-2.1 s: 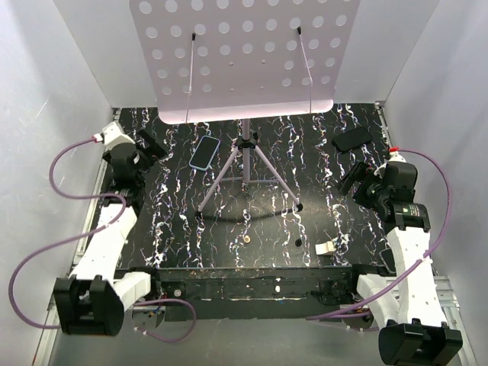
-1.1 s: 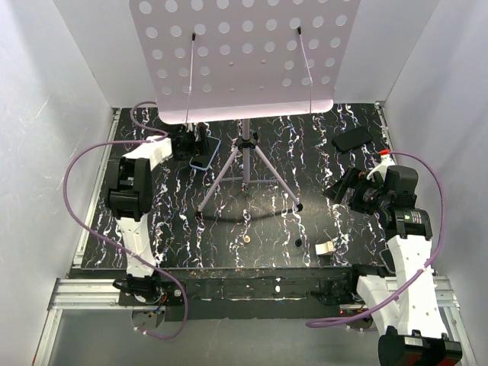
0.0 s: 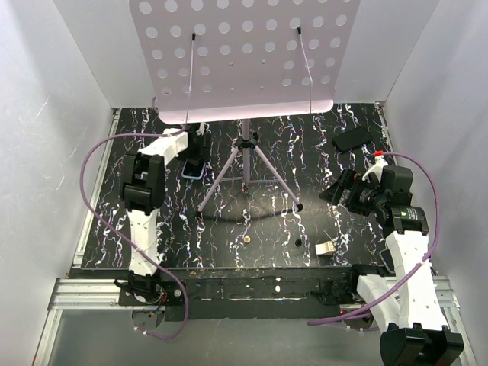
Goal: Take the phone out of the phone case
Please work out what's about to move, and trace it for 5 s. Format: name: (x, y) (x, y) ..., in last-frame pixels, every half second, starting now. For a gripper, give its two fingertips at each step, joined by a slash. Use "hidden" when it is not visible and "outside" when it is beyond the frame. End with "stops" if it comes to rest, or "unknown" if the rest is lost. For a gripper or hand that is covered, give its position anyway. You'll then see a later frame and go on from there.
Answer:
black smartphone: (196, 162) (183, 180) (176, 190) (172, 201) (198, 204) (244, 219) (251, 219) (259, 213) (270, 199) (268, 195) (262, 199)
light blue phone case: (196, 162) (183, 180) (176, 190) (172, 201) (198, 204) (244, 219) (251, 219) (259, 213) (270, 199) (268, 195) (262, 199)
robot's left gripper: (186, 162)/(204, 163) (171, 179)/(194, 177) (167, 194)/(185, 190) (155, 198)/(173, 188) (188, 201)/(206, 202) (237, 210)/(249, 230) (246, 212)/(253, 234) (243, 204)/(260, 230) (239, 197)/(259, 194) (258, 194)/(260, 189) (259, 190)/(260, 190)
robot's right gripper: (321, 194)/(341, 201) (319, 195)/(338, 201) (305, 204)/(326, 209) (304, 210)/(326, 215) (302, 211)/(325, 213) (278, 209)/(294, 212) (258, 213)/(269, 216) (263, 216)/(264, 216) (285, 200)/(285, 201) (280, 195)/(280, 195) (273, 203)/(274, 204)

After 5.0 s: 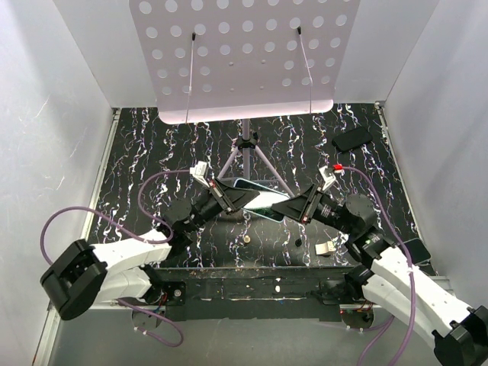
black smartphone: (262, 200) (259, 207) (258, 202) (256, 197) (254, 198) (252, 200) (250, 203) (247, 201) (245, 199) (243, 198) (241, 194)
light blue phone case: (262, 200) (259, 207) (258, 202) (256, 197) (254, 198) (252, 200) (250, 203) (247, 201) (245, 199) (243, 198) (241, 194)
robot's left gripper: (258, 191)/(258, 190) (260, 199)/(261, 200) (260, 203)/(261, 204) (262, 192)/(262, 191) (258, 191)/(258, 190) (259, 194)/(258, 194) (257, 198)/(257, 197) (254, 196)/(253, 195) (259, 196)/(258, 195) (250, 187)/(250, 186) (252, 186)/(251, 185)
robot's right gripper: (272, 205)/(274, 207) (269, 221)/(274, 217) (264, 225)/(264, 225) (259, 214)/(259, 214) (264, 227)/(267, 222) (263, 229)/(263, 225) (258, 232)/(258, 232) (249, 229)/(249, 229) (256, 206)/(256, 206) (252, 233)/(263, 220) (253, 234)/(254, 228)

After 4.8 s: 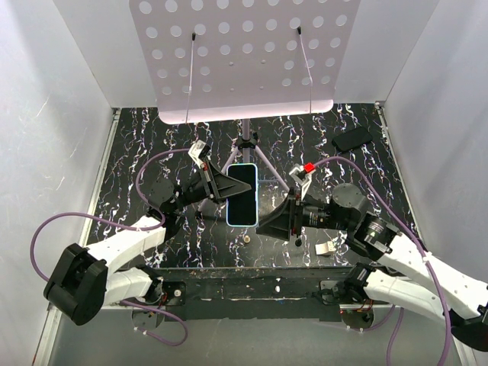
black smartphone: (242, 194) (241, 194) (240, 194) (239, 196) (237, 194) (240, 188) (247, 180) (249, 177) (251, 176) (244, 174) (234, 173)
light blue phone case: (242, 194) (241, 194) (240, 194) (239, 196) (237, 194) (240, 188) (247, 180) (249, 177) (251, 176) (244, 174) (234, 173)
robot's left gripper: (252, 186)/(251, 185) (252, 186)/(251, 185) (251, 186)/(250, 185) (251, 188)/(250, 188) (251, 187)/(250, 186) (254, 182)/(253, 181) (255, 168)/(254, 167) (260, 167)/(259, 166) (259, 166)/(258, 165) (258, 167)/(257, 166) (249, 164)/(248, 163)
robot's right gripper: (255, 230)/(258, 224) (250, 233)/(250, 228) (248, 228)/(249, 223) (246, 229)/(246, 229) (240, 225)/(240, 225) (253, 212)/(255, 210) (241, 220)/(246, 213) (243, 203)/(247, 199) (240, 202)/(244, 199) (239, 206)/(243, 202) (228, 203)/(232, 199)

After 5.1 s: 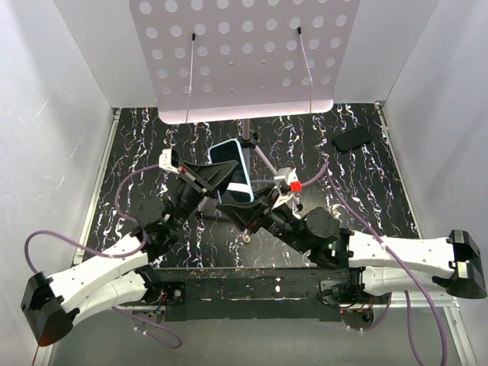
black smartphone: (231, 172) (229, 179) (235, 187) (238, 189) (241, 190) (244, 199) (246, 202) (246, 204) (245, 204) stops
light blue phone case: (231, 172) (229, 179) (235, 187) (238, 189) (241, 190) (244, 199) (246, 202) (246, 204) (245, 204) stops
robot's left gripper: (240, 163)/(238, 161) (237, 167)/(236, 164) (240, 176)/(241, 173) (241, 180)/(242, 179) (250, 182)/(250, 182) (252, 189)/(253, 189) (241, 178)/(242, 178) (255, 183)/(255, 183) (252, 179)/(252, 178) stops
robot's right gripper: (218, 202)/(223, 197) (218, 205)/(226, 195) (239, 209)/(247, 199) (272, 215)/(282, 206) (257, 226)/(262, 217) (245, 213)/(246, 211) (249, 216)/(250, 216) (252, 221)/(252, 218) (255, 229)/(254, 224) (255, 232)/(254, 228) (252, 233)/(252, 232)

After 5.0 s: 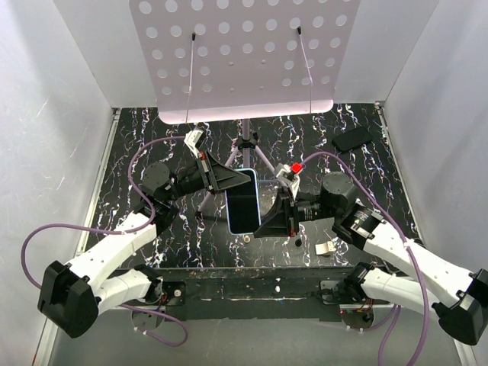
black smartphone: (242, 201) (236, 201) (237, 208) (236, 202) (231, 196) (230, 195) (230, 193) (245, 188) (269, 180) stops
light blue phone case: (242, 201) (236, 201) (237, 208) (236, 202) (231, 196) (230, 195) (230, 193) (245, 188) (269, 180) stops
robot's left gripper: (251, 178)/(251, 177) (248, 177)/(247, 176) (251, 183)/(251, 182) (245, 175)/(245, 174) (238, 168)/(237, 167) (236, 168)/(236, 167) (234, 168)/(233, 166) (243, 177)/(242, 173) (248, 199)/(249, 203) (257, 205)/(258, 207) (259, 202)/(260, 203)
robot's right gripper: (253, 232)/(253, 232) (245, 231)/(245, 231) (248, 197)/(248, 197) (261, 219)/(265, 217) (250, 219)/(252, 218) (247, 218)/(249, 217) (237, 215)/(240, 215) (241, 212)/(241, 212) (271, 200)/(271, 200) stops

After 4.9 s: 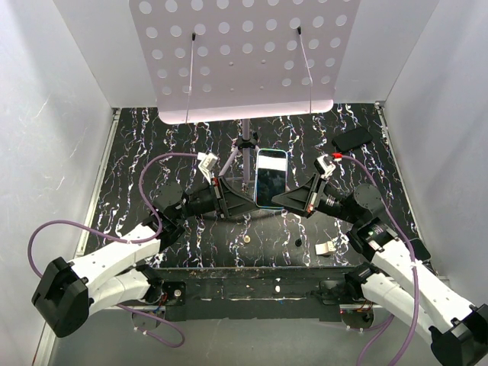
black smartphone: (271, 179) (268, 192) (278, 195) (284, 198) (287, 203) (287, 209) (305, 203) (324, 182) (316, 160) (314, 157) (314, 157)
light blue phone case: (271, 179) (261, 188) (228, 172) (207, 154) (190, 139) (186, 141) stops
robot's left gripper: (259, 203)/(260, 204) (248, 208)/(249, 208) (192, 211)/(194, 211) (170, 169)/(172, 168) (185, 148)/(186, 147) (175, 159)/(180, 156) (163, 163)/(180, 154) (172, 161)/(188, 152) (179, 162)/(194, 152) (183, 162)/(198, 152) (188, 162)/(201, 151)
robot's right gripper: (271, 199)/(271, 199) (271, 209)/(271, 209) (287, 210)/(287, 210) (290, 218)/(290, 218) (289, 223)/(289, 223) (277, 234)/(277, 234) (303, 220)/(303, 220) (323, 191)/(323, 191) (312, 167)/(312, 167) (306, 159)/(314, 173) (339, 120)/(342, 126)

